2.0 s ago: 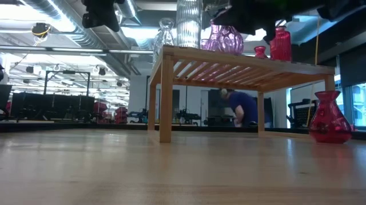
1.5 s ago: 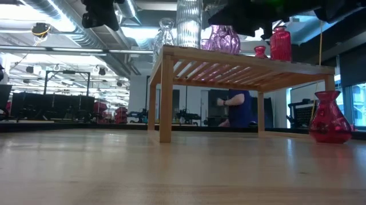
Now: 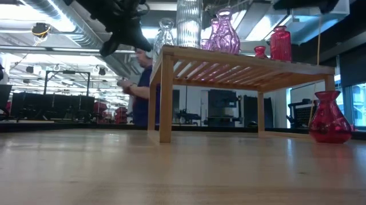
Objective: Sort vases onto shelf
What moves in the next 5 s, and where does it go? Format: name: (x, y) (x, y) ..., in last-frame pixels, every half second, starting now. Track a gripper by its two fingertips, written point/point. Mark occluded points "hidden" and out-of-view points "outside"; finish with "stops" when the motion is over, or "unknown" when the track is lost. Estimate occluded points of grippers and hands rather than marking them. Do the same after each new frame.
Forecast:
wooden slatted shelf: (241, 91) (241, 91) (239, 91) (235, 92) (229, 94) (228, 94) (227, 96) (226, 96) (226, 97) (226, 97) (224, 98)
clear ribbed bottle vase: (189, 20) (189, 20) (190, 21) (190, 23) (189, 26) (185, 28) (179, 31) (175, 33) (174, 33) (173, 34) (170, 39)
clear patterned vase: (166, 42) (166, 42) (166, 42) (165, 43) (164, 45) (163, 46) (160, 48) (159, 50) (159, 51) (158, 51) (158, 54)
purple fluted vase: (225, 34) (225, 34) (225, 35) (222, 36) (219, 39) hidden hidden (209, 45) (208, 45) (208, 46) (203, 49)
purple textured vase: (217, 42) (217, 42) (216, 42) (214, 44) (212, 46) hidden hidden (206, 50) (206, 50) (205, 51) (204, 54)
small purple vase: (205, 55) (205, 55) (205, 56) (205, 56) hidden hidden hidden hidden hidden (196, 61) (197, 63)
red ribbed bottle vase: (281, 46) (281, 46) (280, 47) (275, 49) (269, 51) (267, 52) (265, 52) (264, 52) stops
small red vase: (260, 58) (260, 58) (259, 58) (255, 60) (249, 62) stops
robot's left gripper: (150, 51)/(150, 51) (144, 61)/(144, 61) (136, 59)/(136, 59) (134, 57)/(134, 57) (131, 58)/(131, 58) (127, 60)/(127, 60) (124, 58)/(124, 58) (125, 53)/(125, 53) (150, 60)/(150, 60) (152, 69)/(152, 69) (150, 72)/(150, 72)
robot's right gripper: outside (256, 33)/(261, 44) (228, 48)/(232, 56) (200, 51)/(204, 55) (181, 51)/(185, 57) (168, 44)/(172, 49) (135, 52)/(140, 55) (141, 43)/(146, 46) (207, 24)/(210, 25) (256, 27)/(257, 27) (278, 34)/(280, 34)

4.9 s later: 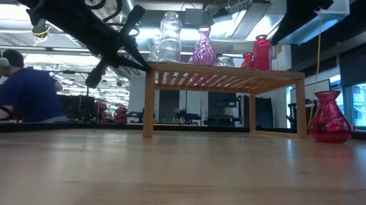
wooden slatted shelf: (224, 98) (223, 100) (218, 101) stops
clear ribbed bottle vase: (170, 38) (169, 42) (164, 46) stops
purple fluted vase: (204, 48) (201, 50) (197, 53) stops
robot's left gripper: (150, 71)/(150, 71) (150, 74)/(150, 74) (152, 80)/(152, 80) (152, 77)/(152, 77) (152, 75)/(152, 75) (136, 58)/(136, 58) (132, 43)/(132, 43) (132, 39)/(132, 39) (131, 37)/(131, 37) (134, 34)/(134, 34) (134, 34)/(134, 34)
robot's right gripper: (274, 35)/(275, 34) (299, 30)/(301, 31) (305, 3)/(307, 6) outside outside outside outside outside (333, 25)/(330, 28) (337, 48)/(329, 56) (347, 76)/(342, 81)

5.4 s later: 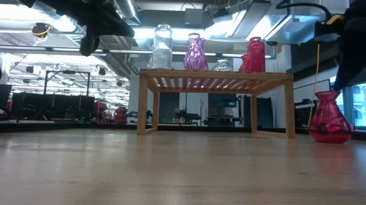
red bulbous vase: (329, 118) (325, 118) (320, 118) (318, 116) (311, 90) (293, 55) (281, 52) (271, 50) (271, 53) (272, 54) (274, 54)
robot's right gripper: (338, 81)/(337, 85) (323, 92)/(323, 95) (310, 96)/(310, 99) (303, 108)/(302, 111) (291, 84)/(289, 88) (270, 20)/(271, 26) (265, 37)/(270, 40) (258, 44)/(264, 47) (254, 51)/(263, 53) stops

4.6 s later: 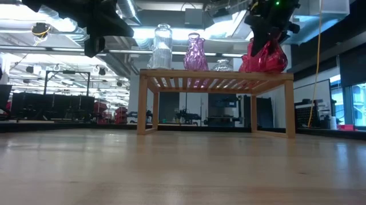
robot's right gripper: (254, 51)/(264, 51) (251, 51)/(261, 51) (250, 50)/(260, 51) (250, 50)/(260, 50) (248, 31)/(259, 32) (261, 3)/(265, 11) (293, 25)/(296, 27) (286, 53)/(289, 52) (283, 56)/(286, 56) outside outside

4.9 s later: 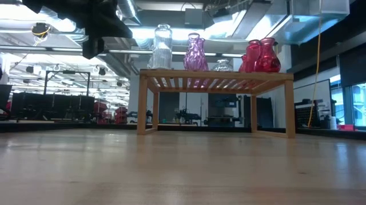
clear flared vase: hidden hidden hidden hidden (364, 128) (287, 48) (230, 23) (231, 37) (227, 49) (226, 53) (225, 57)
robot's left gripper: (131, 36)/(131, 36) (131, 34)/(131, 34) (130, 29)/(130, 29) (130, 28)/(130, 28) (130, 28)/(130, 28) (130, 24)/(130, 24) (133, 23)/(133, 23) (132, 26)/(132, 26) stops
robot's right gripper: outside outside outside outside outside (260, 8)/(260, 14) (217, 3)/(223, 7) (215, 23)/(219, 26) (212, 37)/(217, 38) (211, 46)/(217, 47) (214, 49)/(221, 49)

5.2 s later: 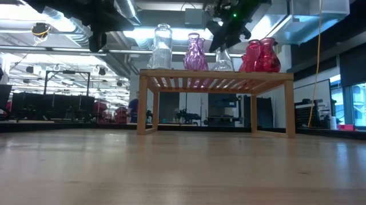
clear flared vase: (224, 58) (219, 57) (224, 56) (226, 56) (226, 56) (225, 51) (226, 53) stops
robot's left gripper: (133, 29)/(133, 29) (133, 28)/(133, 28) (133, 29)/(133, 29) (133, 29)/(133, 29) (133, 29)/(133, 29) (133, 29)/(133, 29) (133, 30)/(133, 30) (133, 29)/(133, 29) (132, 26)/(132, 26) (132, 26)/(132, 26) outside
robot's right gripper: (212, 46)/(219, 47) (209, 44)/(218, 45) (219, 40)/(226, 40) (220, 41)/(227, 42) (220, 41)/(228, 42) (221, 30)/(228, 30) (221, 33)/(228, 34) (220, 46)/(228, 47) (215, 42)/(228, 45) (210, 22)/(221, 27) outside

